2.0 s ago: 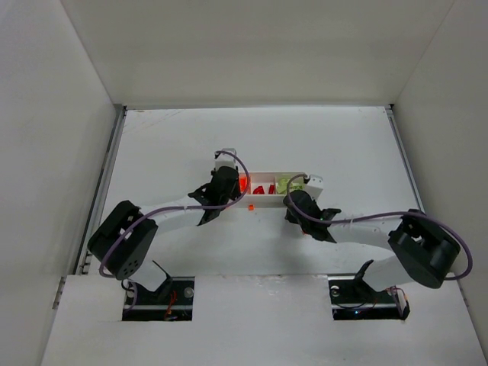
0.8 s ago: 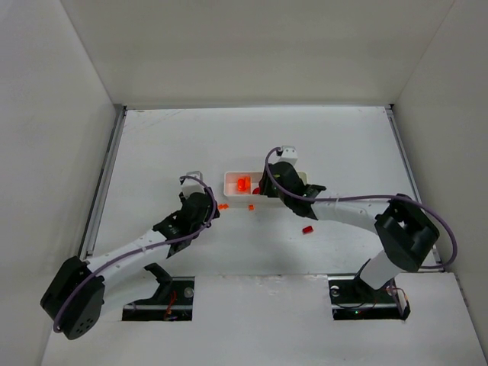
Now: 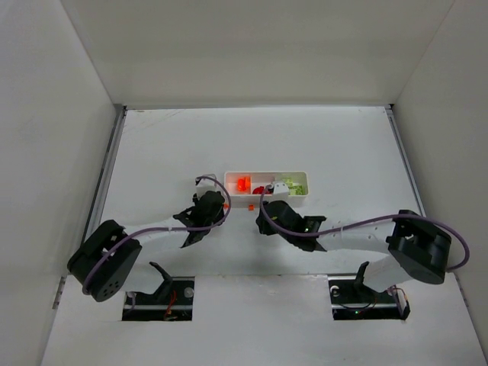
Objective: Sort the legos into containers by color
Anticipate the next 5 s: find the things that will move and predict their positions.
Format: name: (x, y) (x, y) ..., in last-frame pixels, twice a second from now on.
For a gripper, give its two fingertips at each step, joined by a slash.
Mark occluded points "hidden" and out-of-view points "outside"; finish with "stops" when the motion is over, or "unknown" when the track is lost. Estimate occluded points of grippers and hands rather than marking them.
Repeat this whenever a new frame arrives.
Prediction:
robot's left gripper: (212, 209)/(220, 209) (219, 203)/(224, 202) (218, 205)/(224, 205) (221, 210)/(228, 210) (220, 209)/(228, 210) (216, 211)/(225, 211) (221, 210)/(225, 211) (233, 185)/(238, 185) (231, 180)/(241, 180) (215, 177)/(231, 177) (211, 191)/(226, 190)
robot's right gripper: (257, 220)/(262, 219) (253, 223)/(260, 222) (252, 223)/(261, 221) (252, 223)/(261, 221) (254, 220)/(263, 219) (254, 221)/(263, 219) (258, 220)/(267, 218) (284, 210)/(294, 211) (311, 226)/(321, 230) (304, 226)/(317, 232) (302, 223)/(304, 224)

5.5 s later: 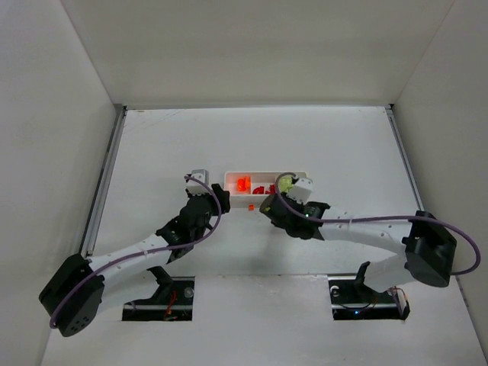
tiny orange lego: hidden (228, 204) hidden hidden hidden hidden hidden hidden (232, 185) stops
robot's left gripper: (214, 191)/(227, 191) (213, 196)/(225, 195) (218, 205)/(228, 205) (220, 204)/(230, 204) (223, 202)/(231, 202) (222, 204)/(227, 204) (224, 194)/(228, 193) (230, 177)/(236, 177) (206, 178)/(228, 174) (175, 198)/(199, 186) (181, 200)/(205, 189)
robot's right gripper: (277, 214)/(280, 215) (266, 179)/(270, 180) (272, 177)/(276, 178) (269, 205)/(273, 205) (266, 204)/(271, 203) (265, 204)/(274, 203) (265, 206)/(274, 205) (258, 213)/(267, 211) (249, 214)/(260, 212) (245, 208)/(254, 207) (249, 212)/(252, 212)

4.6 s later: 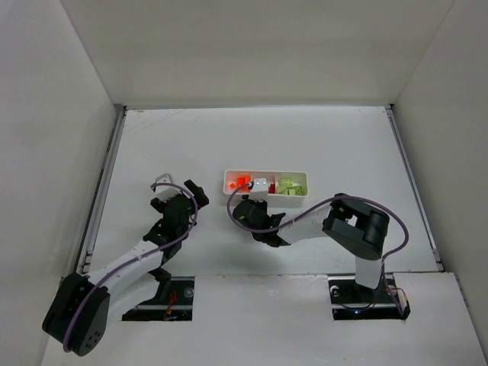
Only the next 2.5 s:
robot's right gripper: (247, 207)/(252, 206) (245, 209)/(248, 208) (239, 181)/(245, 180) (254, 180)/(265, 179) (319, 181)/(341, 193) (353, 180)/(370, 198)

